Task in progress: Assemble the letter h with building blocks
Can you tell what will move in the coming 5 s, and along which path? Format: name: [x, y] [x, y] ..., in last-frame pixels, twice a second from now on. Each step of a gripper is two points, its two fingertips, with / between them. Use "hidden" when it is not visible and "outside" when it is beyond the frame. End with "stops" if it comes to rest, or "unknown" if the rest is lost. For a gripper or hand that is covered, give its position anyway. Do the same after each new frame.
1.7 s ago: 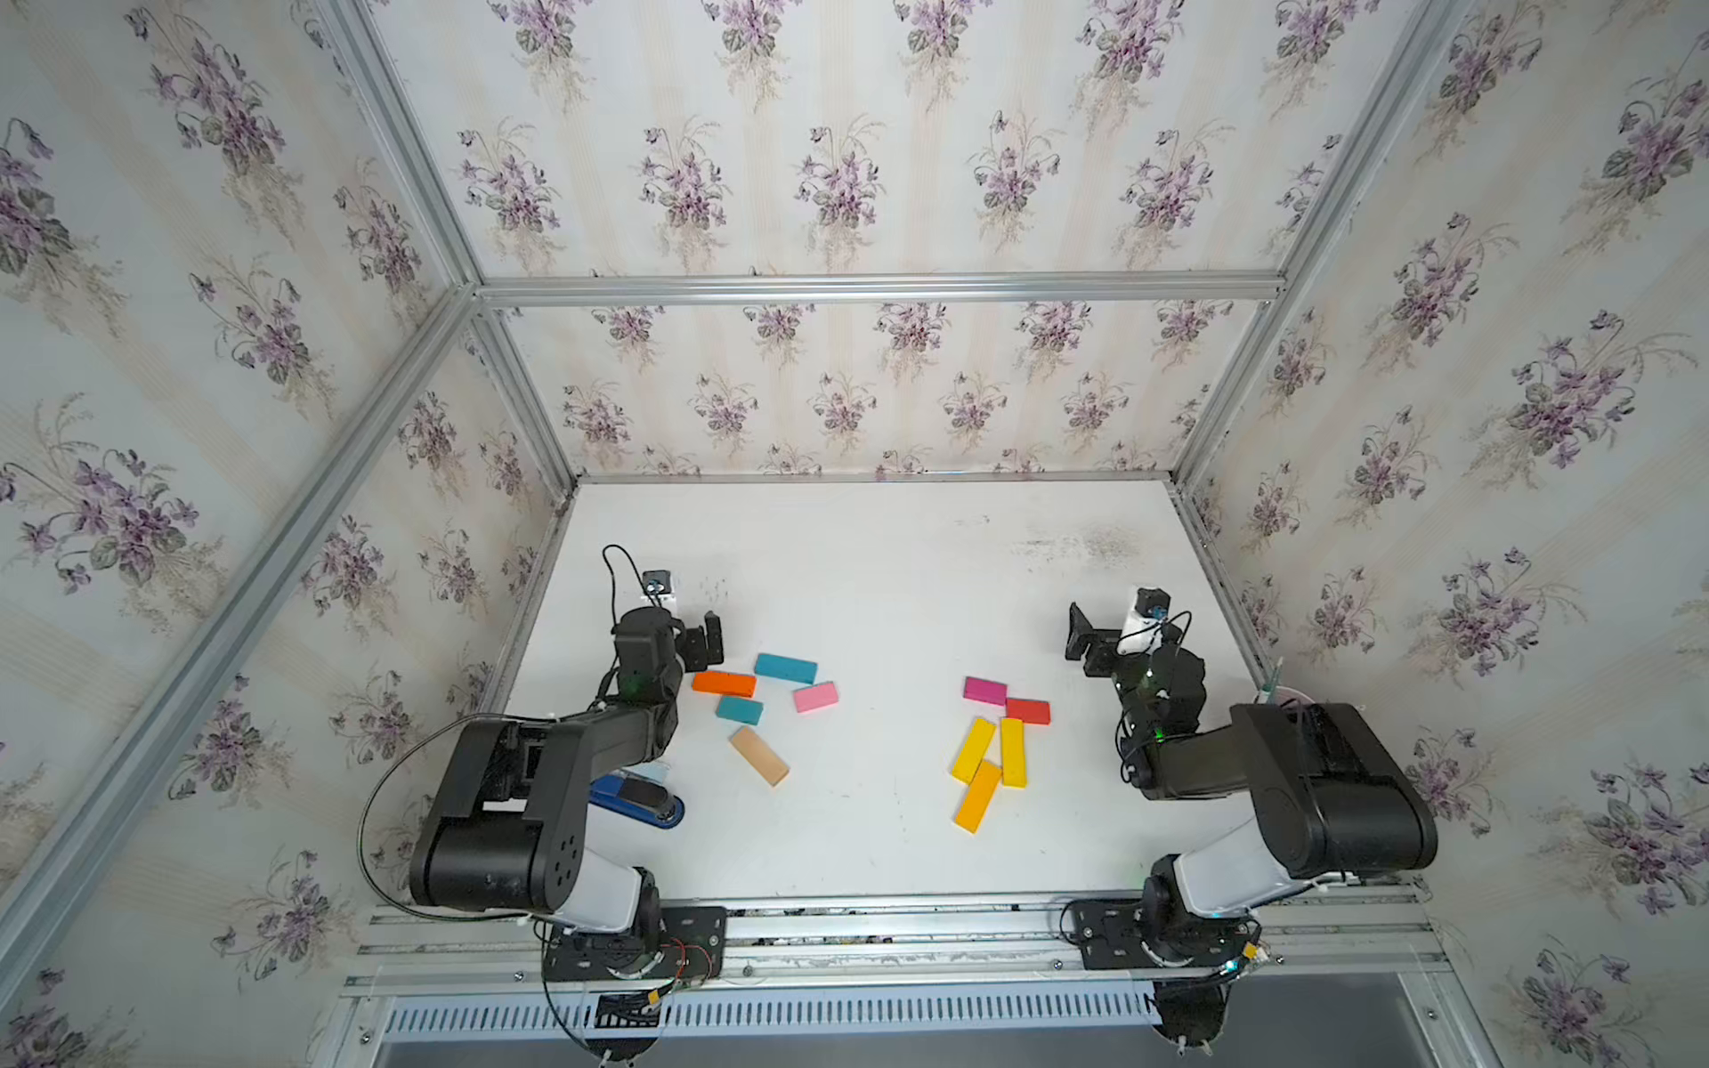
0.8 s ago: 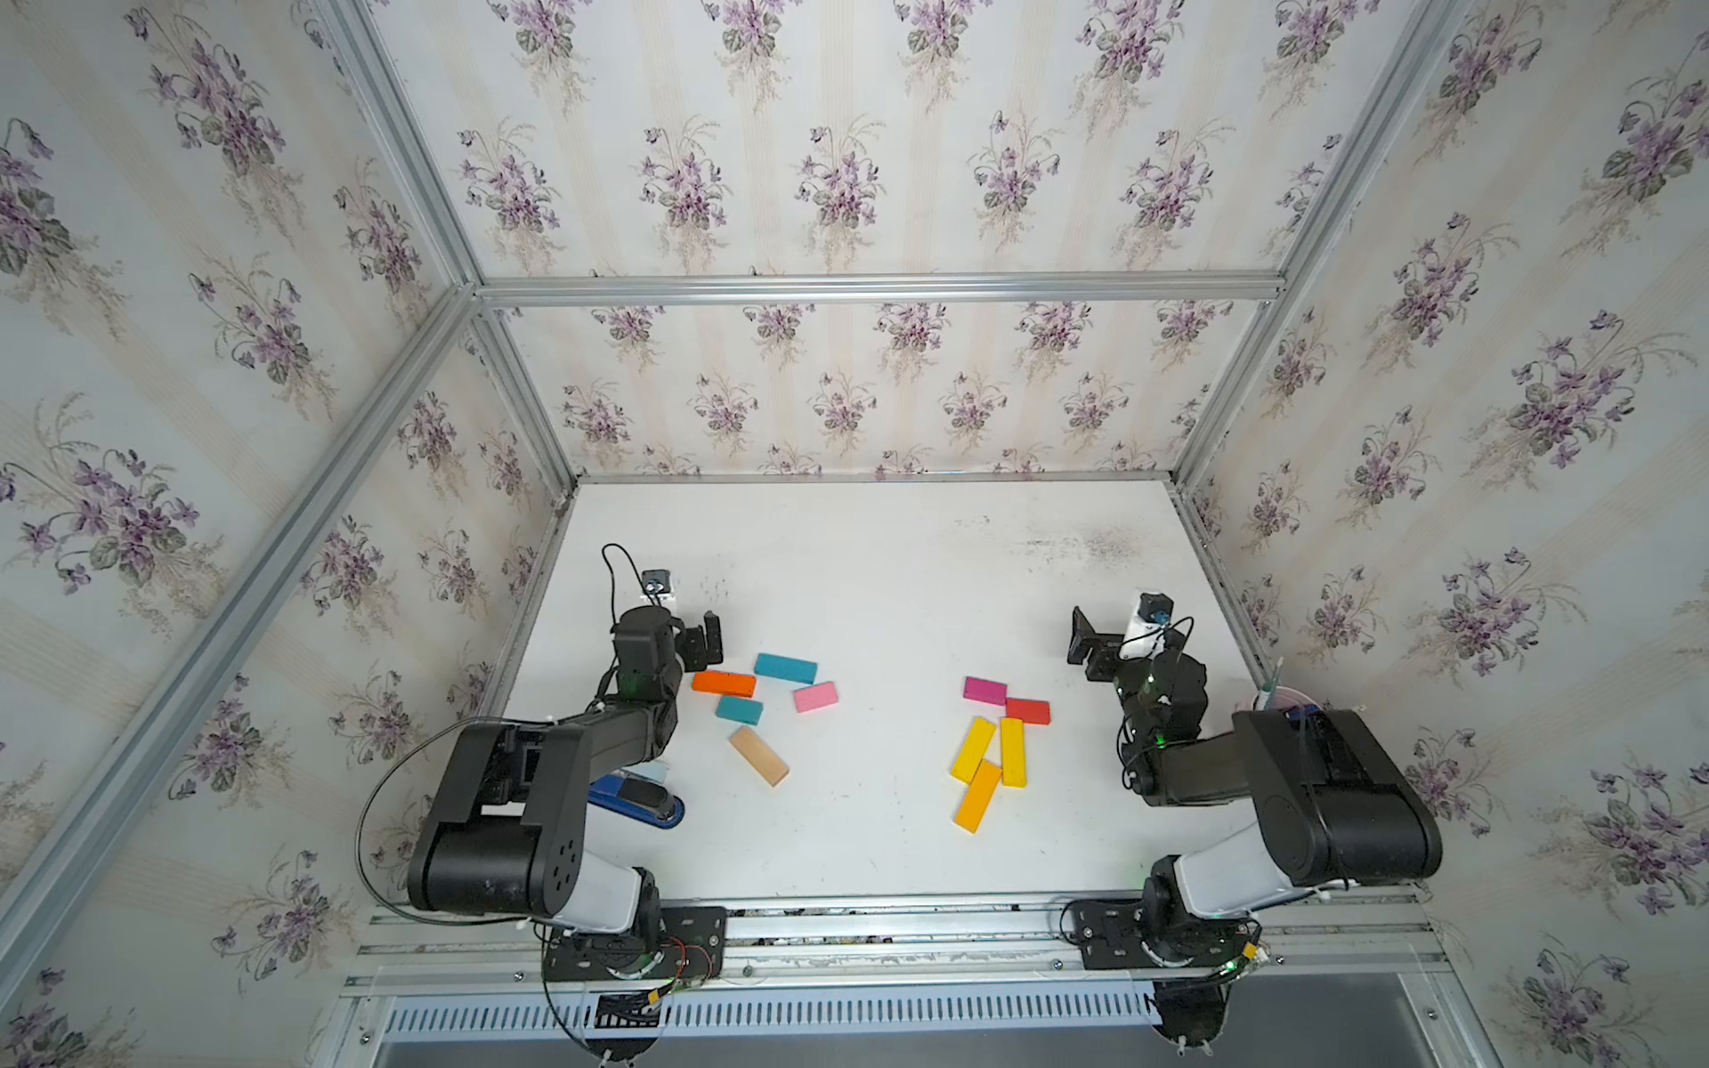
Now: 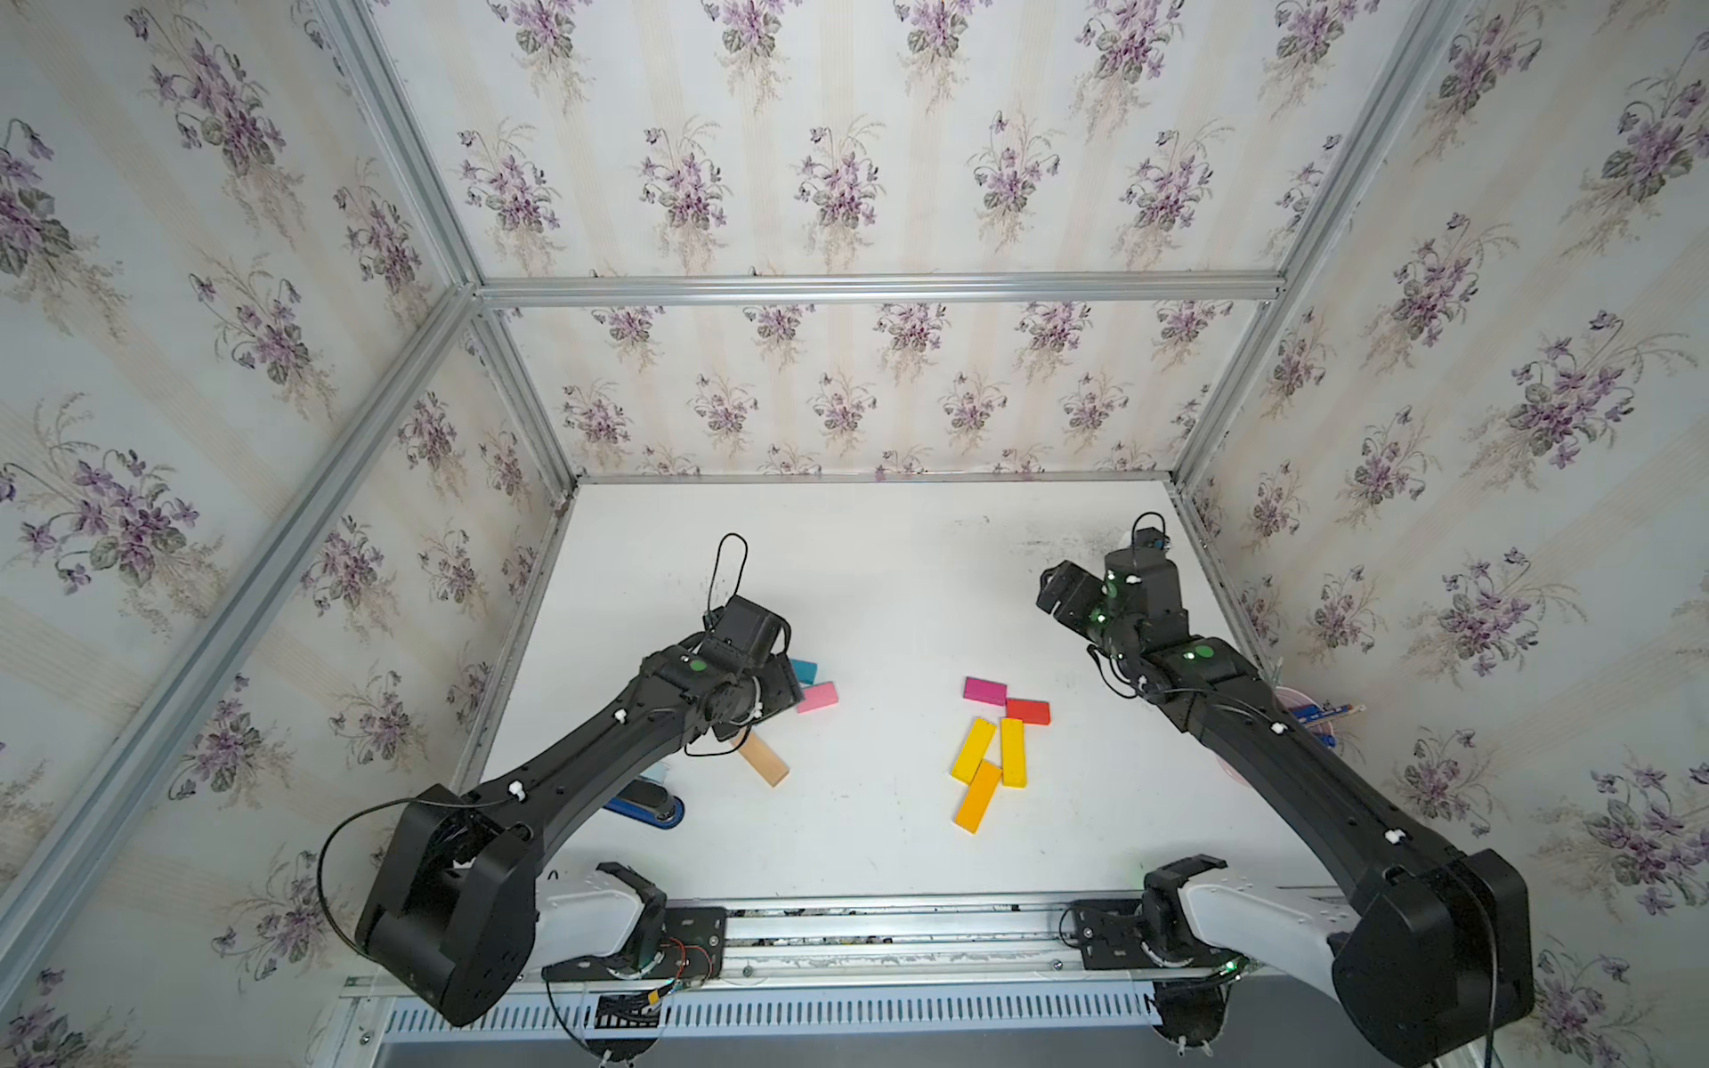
robot's left gripper: [744, 710]/[792, 685] [771, 678]/[817, 650] [775, 675]/[813, 653] [802, 676]/[826, 671] [814, 670]/[834, 670] [806, 676]/[851, 673] [691, 648]/[749, 624] [647, 720]/[702, 685] [661, 716]/[714, 682] [670, 720]/[722, 687] [673, 725]/[724, 692]
robot's right gripper: [1042, 575]/[1091, 605] [953, 635]/[1001, 645] [965, 645]/[1014, 655] [969, 644]/[1016, 654] [970, 655]/[1017, 667] [968, 656]/[1015, 668] [871, 690]/[931, 690] [787, 699]/[840, 689] [797, 701]/[839, 690] [818, 709]/[854, 703] [809, 707]/[859, 702]

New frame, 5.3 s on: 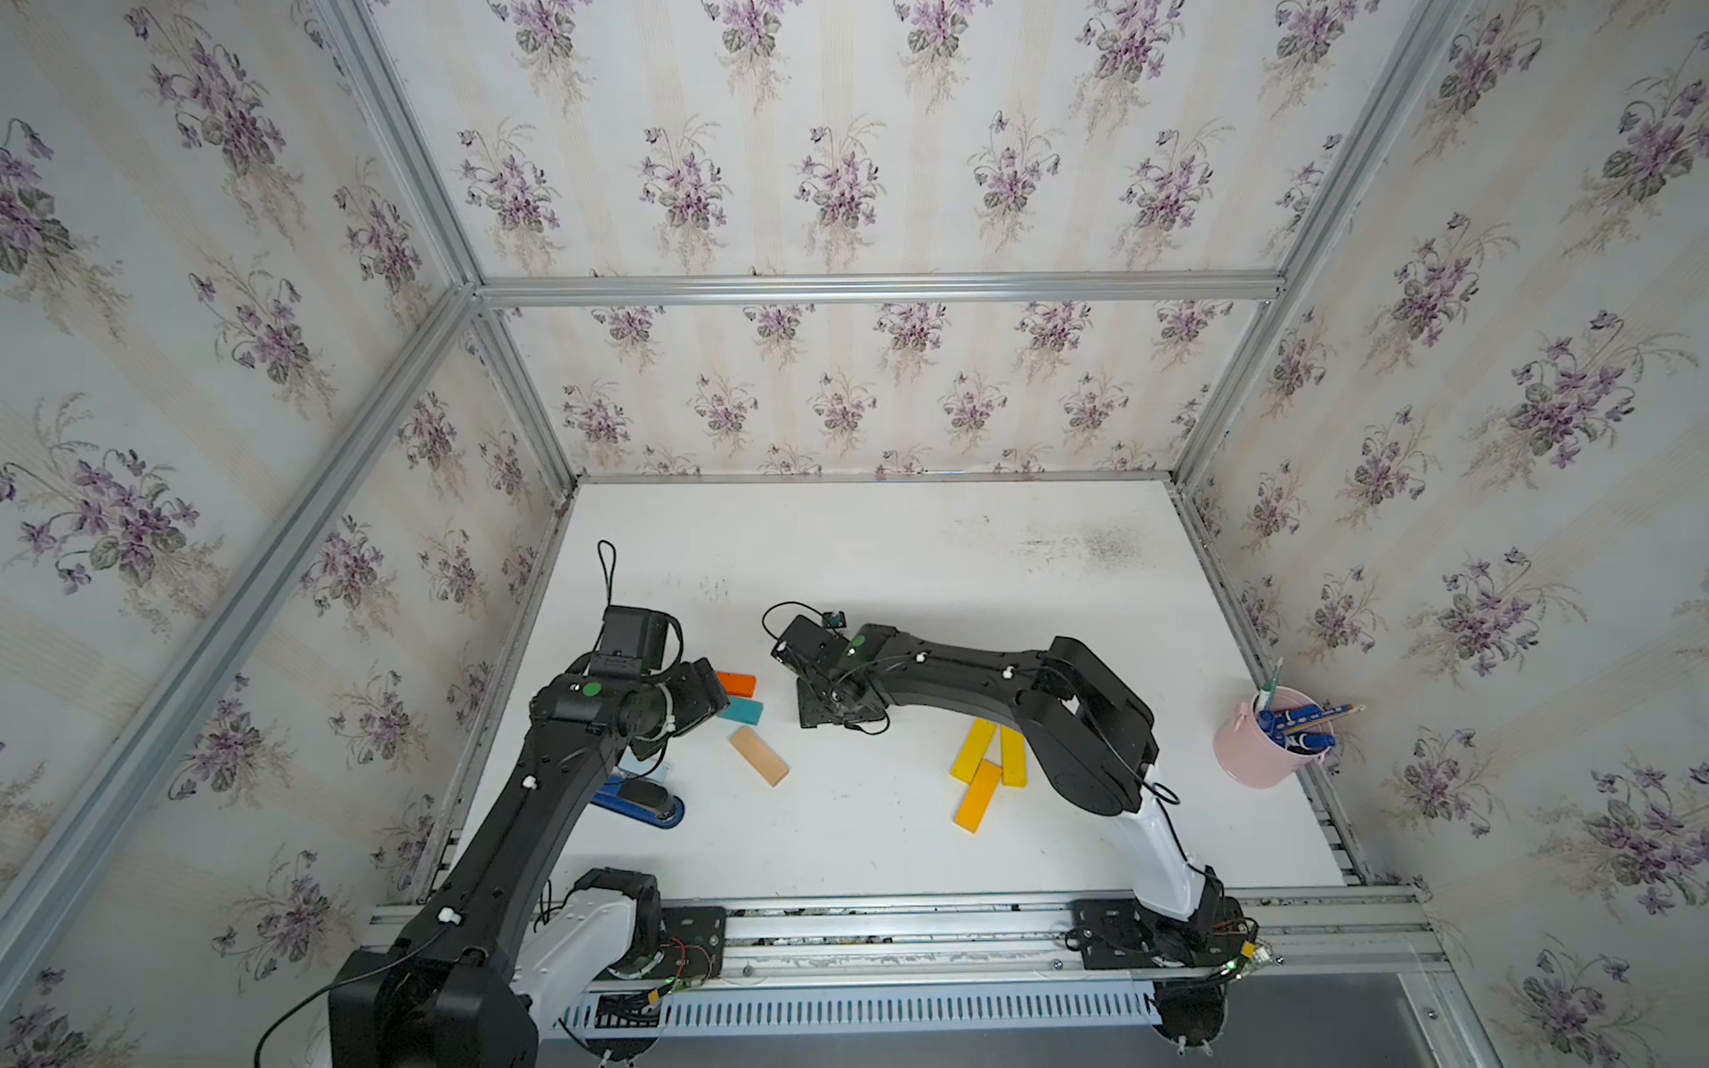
robot's left gripper: [673, 726]/[724, 693] [675, 728]/[726, 695] [677, 732]/[727, 699] [677, 732]/[728, 699] [678, 730]/[729, 697] [680, 734]/[730, 701] [681, 731]/[731, 697] [681, 731]/[731, 698] [681, 732]/[731, 699] [701, 750]/[748, 720] [721, 721]/[777, 697]
robot's right gripper: [811, 709]/[855, 705] [809, 711]/[863, 704] [819, 705]/[861, 699] [815, 704]/[857, 697] [810, 704]/[863, 695] [826, 714]/[883, 701] [832, 714]/[887, 703] [831, 708]/[885, 698] [829, 707]/[884, 697] [837, 686]/[896, 678] [845, 693]/[903, 687]

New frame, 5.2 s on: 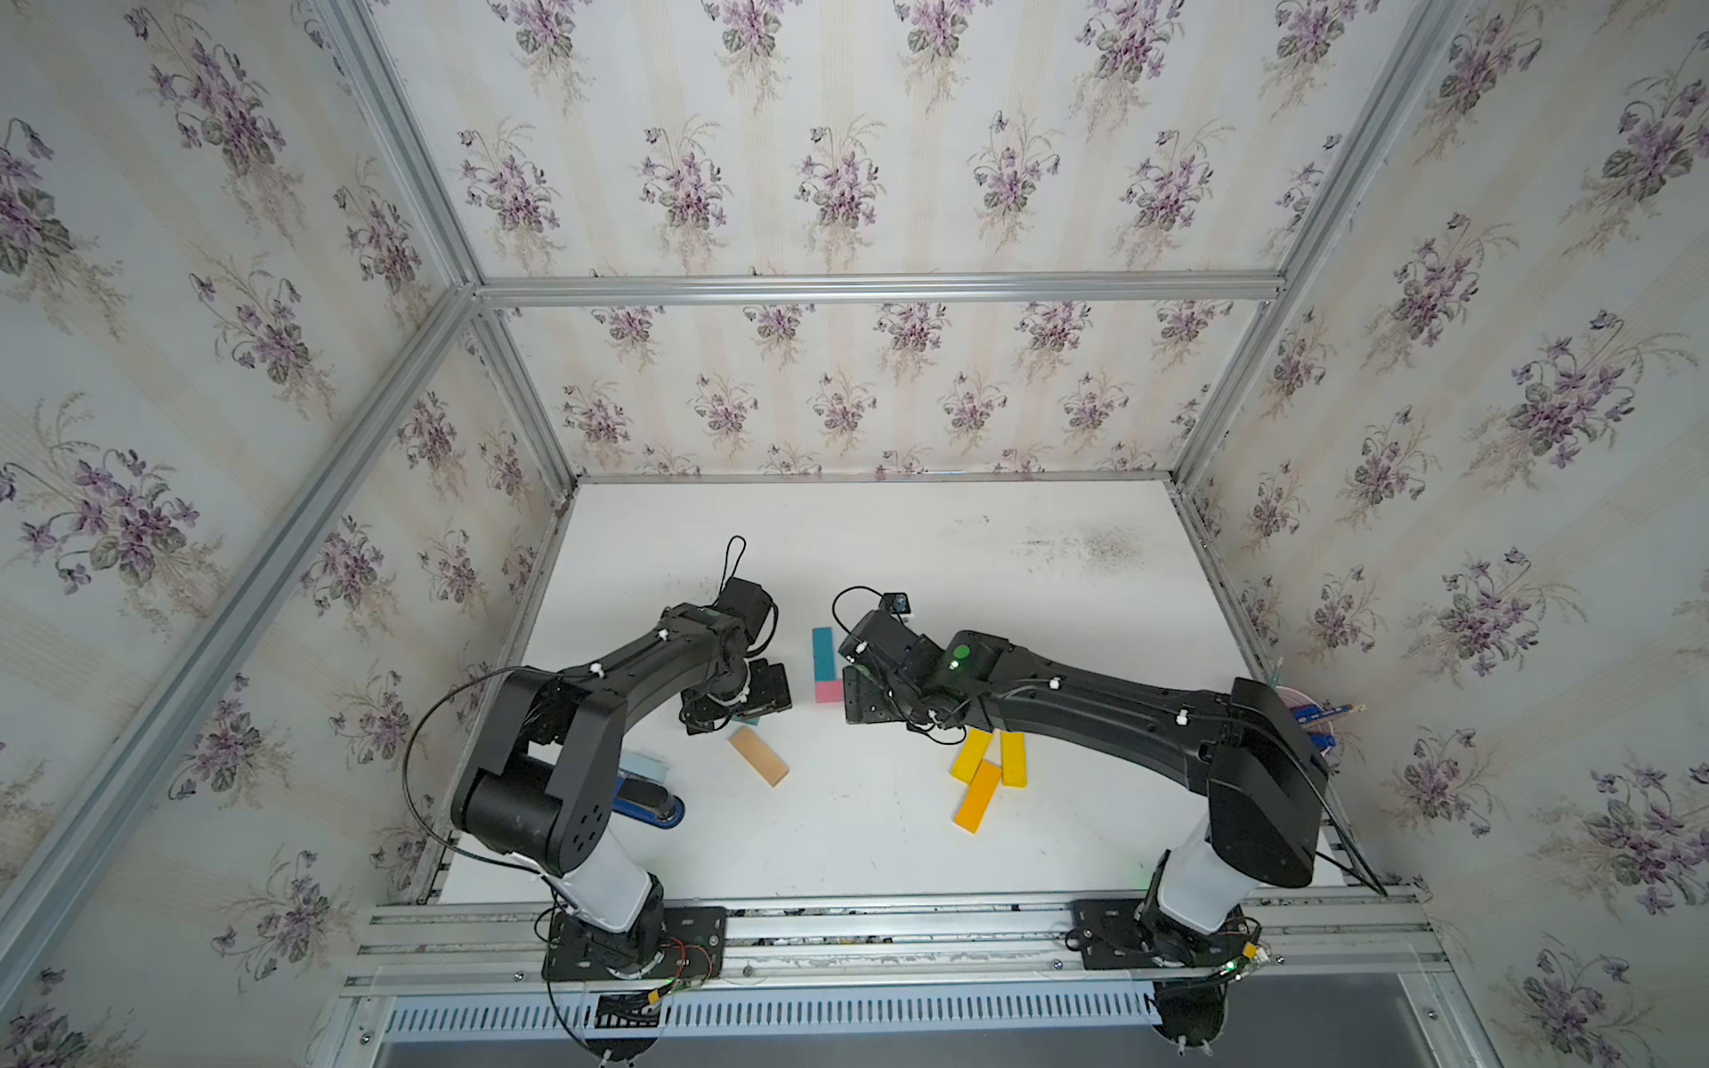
short teal block: [740, 710] [740, 710] [750, 707] hidden hidden [894, 702] [894, 698] [894, 697] hidden hidden hidden
robot's left gripper: [716, 726]/[779, 709] [716, 707]/[781, 696] [734, 717]/[780, 711] [735, 706]/[777, 699] [868, 686]/[909, 687] [874, 702]/[926, 701] [844, 660]/[912, 656] [671, 674]/[743, 648] [691, 687]/[760, 663] stops
robot's right gripper: [850, 694]/[908, 689] [861, 688]/[919, 687] [867, 685]/[925, 685] [892, 671]/[950, 676] [992, 651]/[1048, 670] [1012, 661]/[1068, 681] [985, 666]/[1039, 684] [885, 685]/[933, 692] [875, 697]/[923, 699] [875, 692]/[915, 693] [866, 681]/[907, 682]

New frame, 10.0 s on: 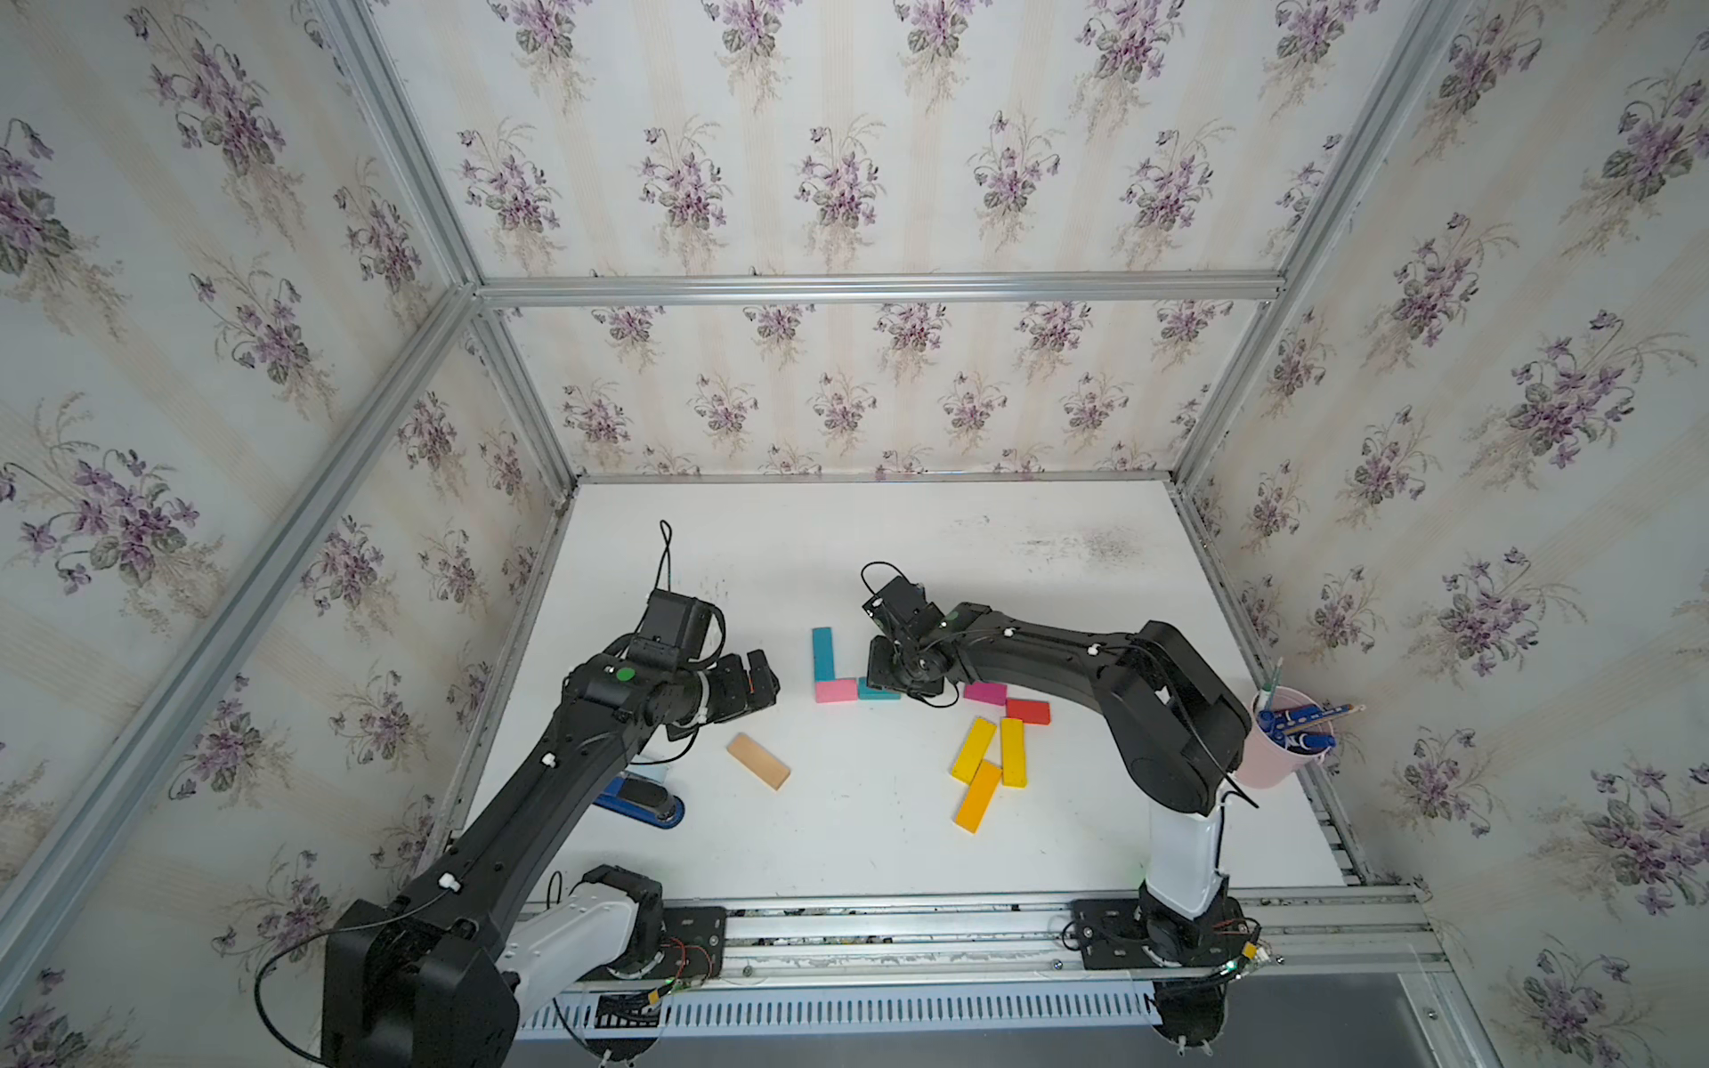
tan wooden block: [758, 761] [758, 761] [758, 761] [758, 761] [758, 761] [758, 761] [758, 761] [758, 761] [760, 761] [782, 764] [810, 764]
robot's left gripper: [714, 710]/[778, 685] [714, 709]/[778, 685] [714, 710]/[778, 686] [715, 709]/[779, 685] [716, 707]/[779, 683] [715, 711]/[779, 686] [712, 715]/[776, 690] [706, 762]/[767, 730] [742, 778]/[792, 756] [761, 775]/[780, 770] [816, 781]/[838, 780]
robot's right gripper: [870, 673]/[901, 678] [867, 670]/[898, 675] [866, 672]/[899, 677] [863, 678]/[898, 683] [863, 680]/[897, 685] [862, 679]/[897, 685] [861, 670]/[901, 675] [857, 687]/[903, 684] [872, 690]/[919, 690] [882, 685]/[928, 685] [890, 684]/[937, 686]

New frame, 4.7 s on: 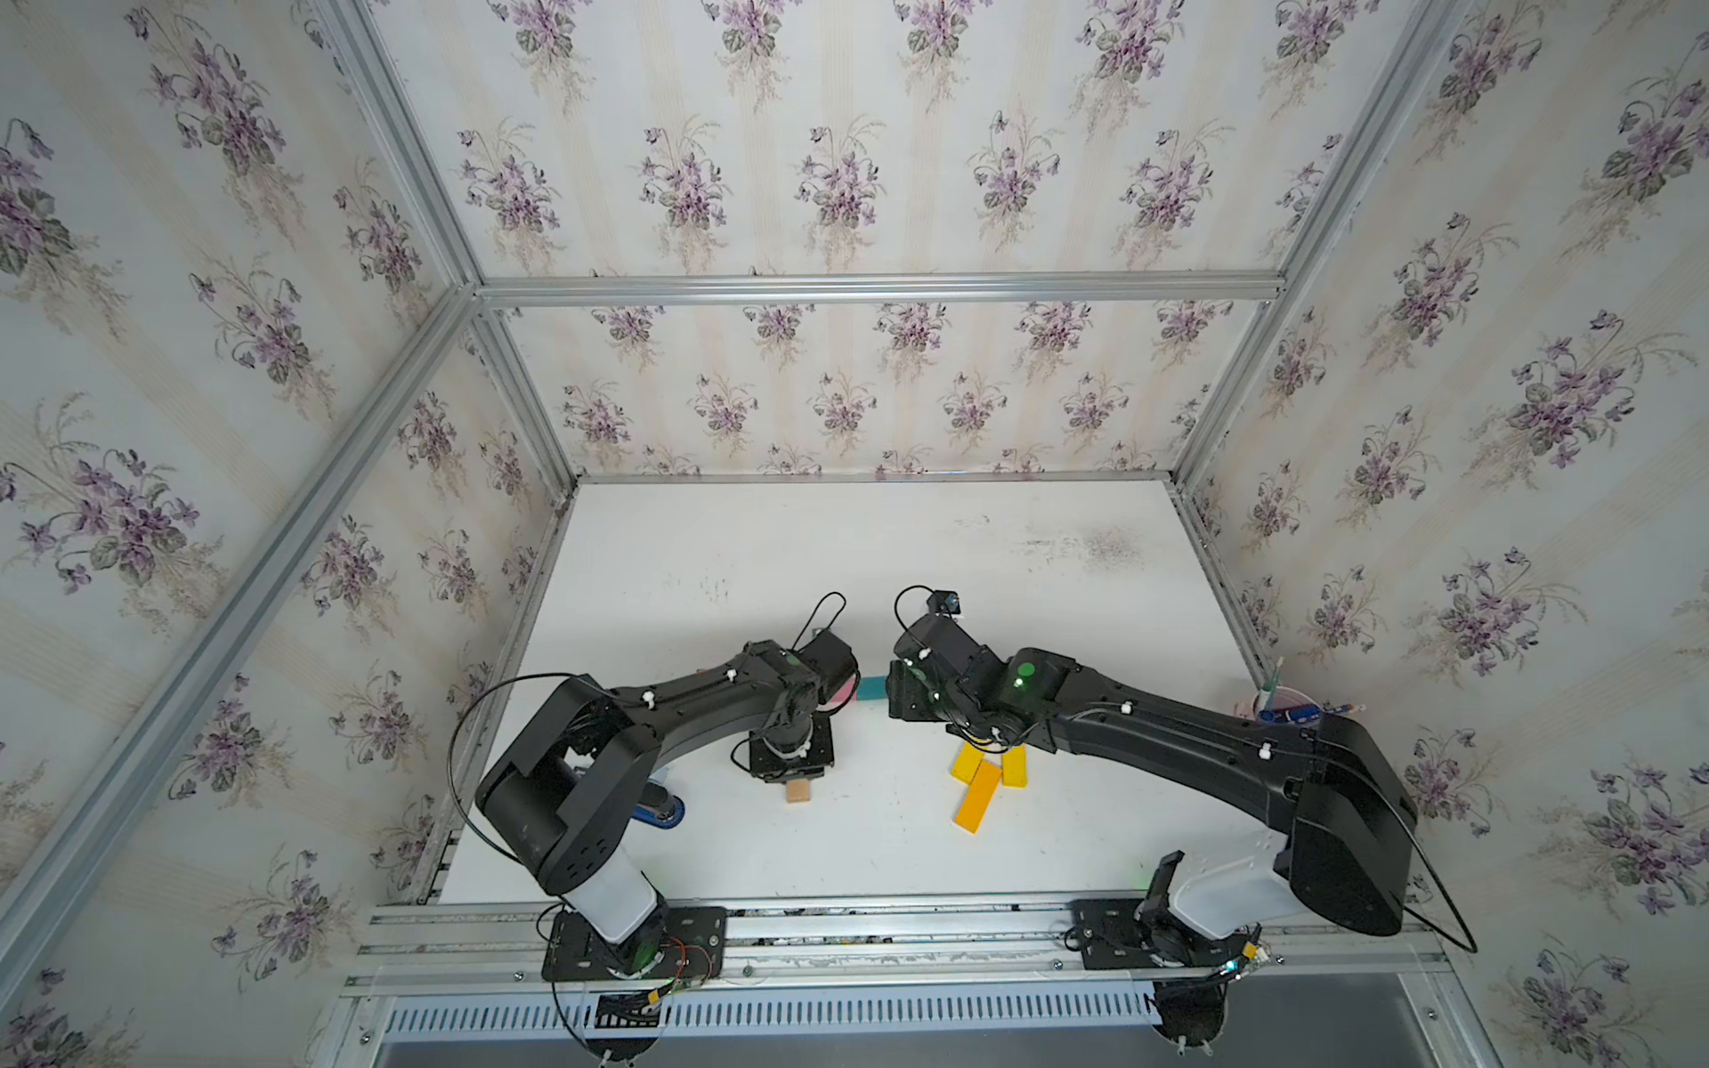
tan wooden block: [796, 766] [819, 763] [833, 761] [833, 761] [832, 756] [828, 742] stops
robot's left gripper: [787, 779]/[809, 776] [824, 775]/[846, 774] [794, 738]/[865, 734] [657, 711]/[729, 678] [678, 717]/[743, 681] [684, 717]/[748, 680] stops
robot's right gripper: [888, 684]/[935, 685] [897, 684]/[944, 686] [910, 689]/[960, 697] [816, 744]/[866, 744] [815, 768]/[842, 765] [816, 745]/[835, 744] stops

